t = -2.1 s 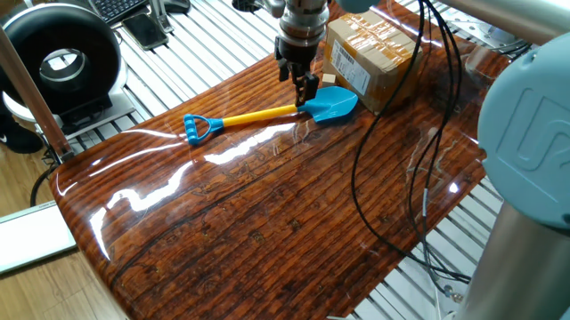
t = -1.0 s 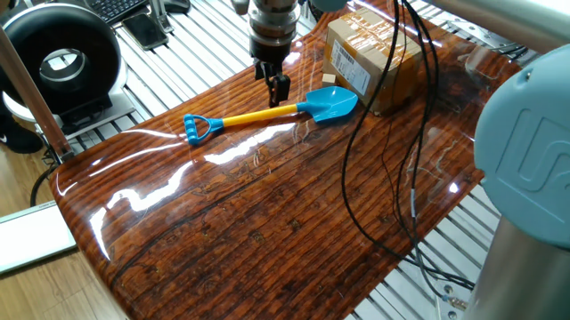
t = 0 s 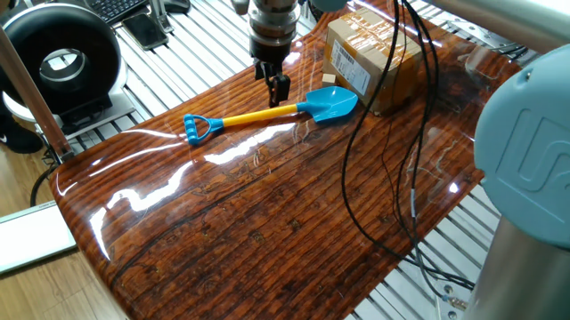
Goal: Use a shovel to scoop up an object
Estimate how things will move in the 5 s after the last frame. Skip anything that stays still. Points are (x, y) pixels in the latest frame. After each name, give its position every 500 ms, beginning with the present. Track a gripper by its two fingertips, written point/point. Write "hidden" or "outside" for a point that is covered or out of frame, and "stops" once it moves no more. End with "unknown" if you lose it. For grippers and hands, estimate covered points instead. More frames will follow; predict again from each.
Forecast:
gripper: (273, 105)/(260, 80) (272, 106)/(261, 80) (272, 106)/(260, 80) (268, 113)/(257, 86) (267, 119)/(257, 92) (269, 120)/(258, 94) (268, 125)/(257, 99) (270, 125)/(260, 99) (270, 127)/(260, 102) (271, 131)/(263, 106) (271, 137)/(263, 112)

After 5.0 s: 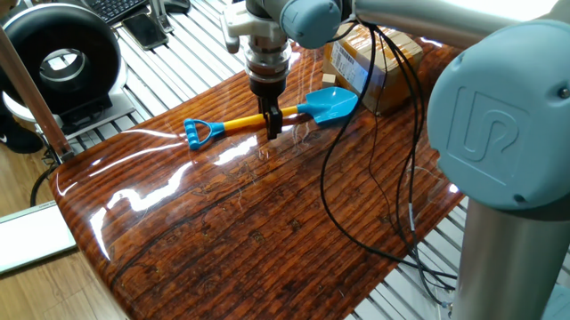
blue and yellow toy shovel: (274, 116) (274, 116) (274, 116) (274, 116) (274, 116) (274, 116) (274, 116) (258, 119) (258, 119) (251, 117) (216, 108)
gripper: (271, 138)/(263, 114) (271, 136)/(262, 112) (264, 133)/(259, 119) (263, 126)/(262, 126) (256, 129)/(256, 128) (248, 127)/(248, 127) (239, 126)/(239, 126) (233, 123)/(233, 123) (213, 115)/(213, 115) (209, 112)/(209, 112) (205, 113)/(204, 113)

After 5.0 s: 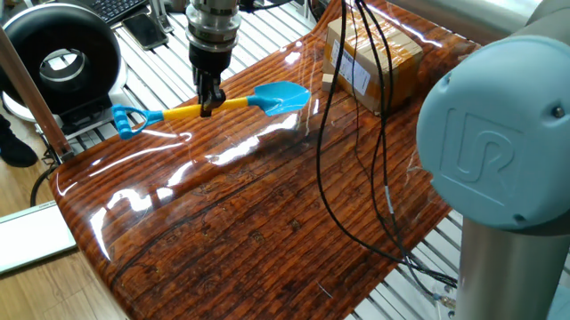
blue and yellow toy shovel: (216, 108) (216, 108) (216, 108) (222, 107) (224, 107) (229, 106) (236, 105) (242, 103) stops
gripper: (205, 113)/(204, 113) (211, 114)/(211, 114) (212, 113)/(212, 113) (212, 113)/(212, 113) (217, 113)/(217, 113) (221, 113)/(221, 113) (228, 111)/(228, 111) (238, 108)/(238, 108) stops

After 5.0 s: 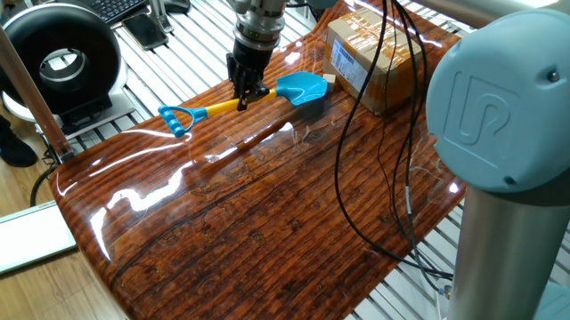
blue and yellow toy shovel: (246, 102) (246, 102) (247, 102) (247, 102) (237, 105) (233, 103) (240, 103) stops
gripper: (240, 107)/(240, 107) (238, 107)/(238, 107) (239, 107)/(238, 107) (236, 109)/(236, 109) (227, 109)/(227, 109) (228, 109)/(228, 108) (231, 108)/(231, 108) (237, 109)/(237, 109) stops

